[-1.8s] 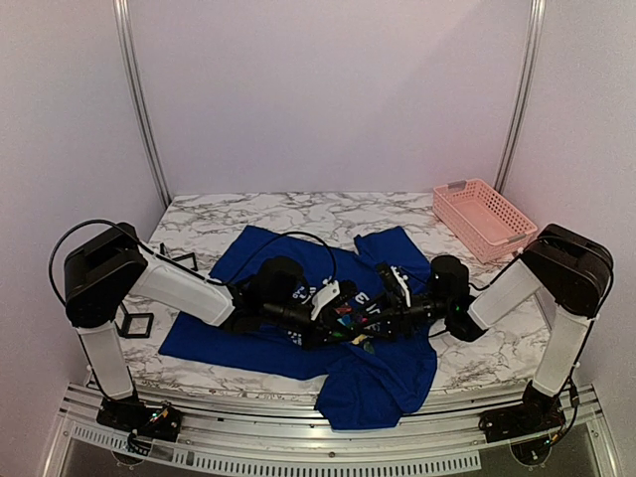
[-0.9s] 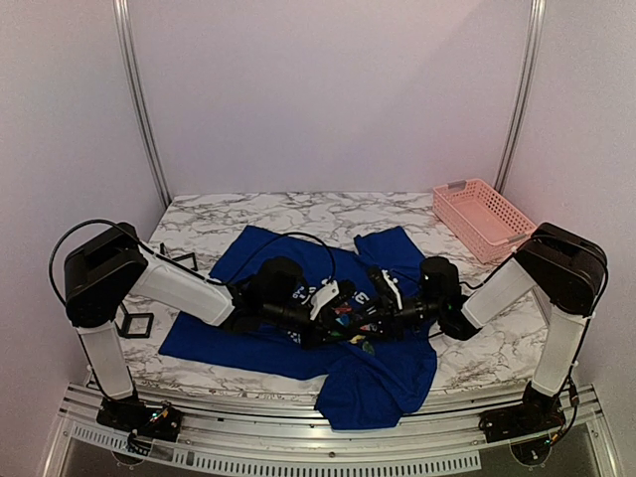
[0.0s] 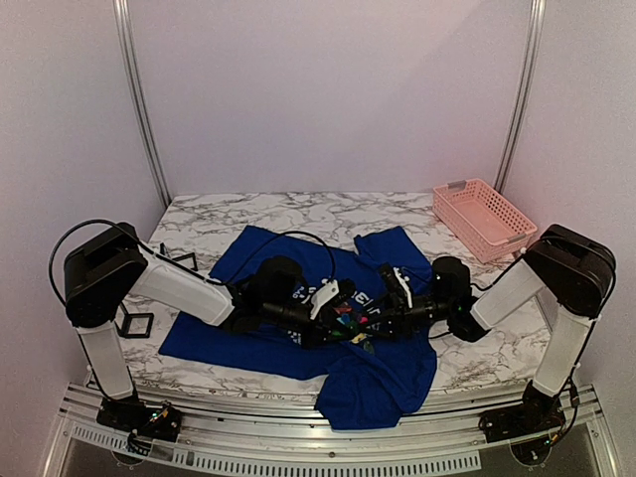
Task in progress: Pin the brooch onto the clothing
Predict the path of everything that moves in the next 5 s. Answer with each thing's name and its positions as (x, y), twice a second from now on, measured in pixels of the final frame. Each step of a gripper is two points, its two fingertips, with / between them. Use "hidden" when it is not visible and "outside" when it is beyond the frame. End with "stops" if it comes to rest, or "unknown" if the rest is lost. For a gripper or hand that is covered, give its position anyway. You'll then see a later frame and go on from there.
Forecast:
robot's right gripper: (359, 328)/(358, 314) (353, 327)/(352, 318) (353, 326)/(352, 322) (354, 325)/(354, 323) (357, 330)/(355, 321) (352, 330)/(349, 320) (352, 328)/(351, 323) (356, 328)/(355, 324) stops

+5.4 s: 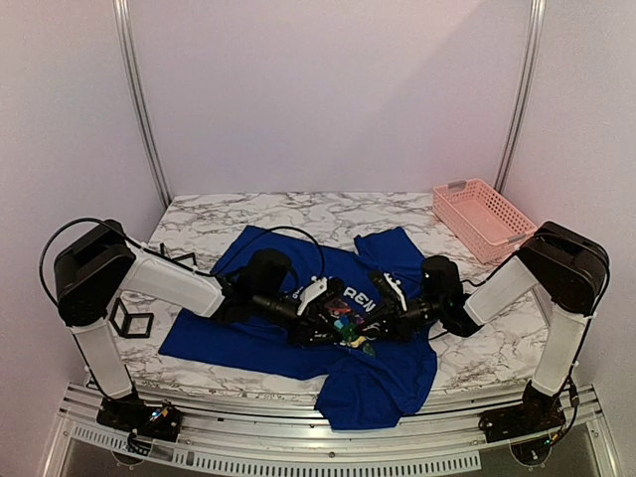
robot's left gripper: (341, 331)/(341, 339) (336, 326)/(336, 347) (337, 323)/(334, 355) (342, 329)/(341, 368) (347, 326)/(350, 356) (349, 331)/(352, 353) (350, 336)/(351, 352) (350, 340)/(351, 351) (351, 339)/(352, 349) stops

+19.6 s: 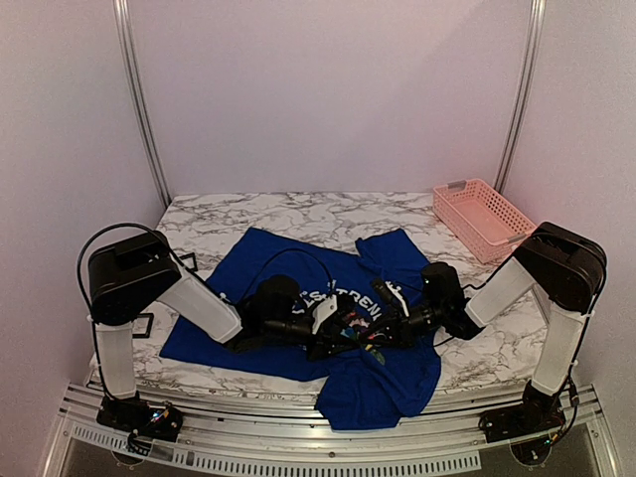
robot's left gripper: (357, 335)/(358, 345) (354, 324)/(359, 344) (354, 322)/(360, 341) (350, 319)/(359, 342) (352, 324)/(357, 348) (347, 330)/(349, 354) (348, 333)/(349, 345) (349, 339)/(349, 339) stops
robot's right gripper: (361, 338)/(361, 337) (361, 338)/(361, 337) (361, 336)/(360, 335) (361, 332)/(361, 331) (360, 333)/(361, 333) (361, 338)/(361, 337) (361, 339)/(361, 338) (361, 343)/(361, 339) (359, 349)/(358, 339) stops

